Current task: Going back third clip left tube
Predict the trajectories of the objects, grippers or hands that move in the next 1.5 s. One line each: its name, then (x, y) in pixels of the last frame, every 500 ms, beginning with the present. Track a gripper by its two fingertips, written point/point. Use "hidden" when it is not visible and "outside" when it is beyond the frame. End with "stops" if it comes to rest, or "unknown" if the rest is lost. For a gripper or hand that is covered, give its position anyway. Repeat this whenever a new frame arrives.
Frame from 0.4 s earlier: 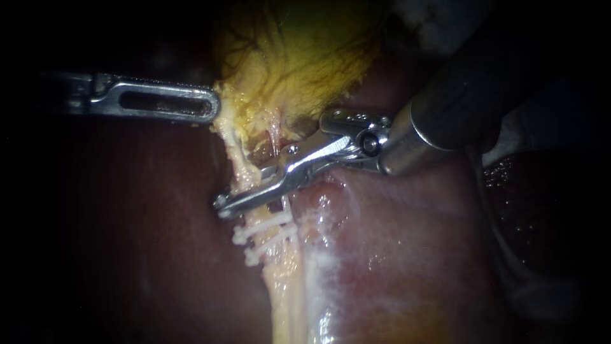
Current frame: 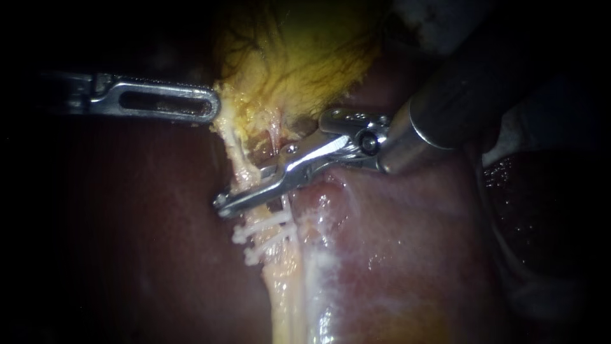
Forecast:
right gripper: (219, 211)/(218, 199) (230, 231)/(222, 185) (274, 227)/(273, 168) (338, 227)/(335, 162)

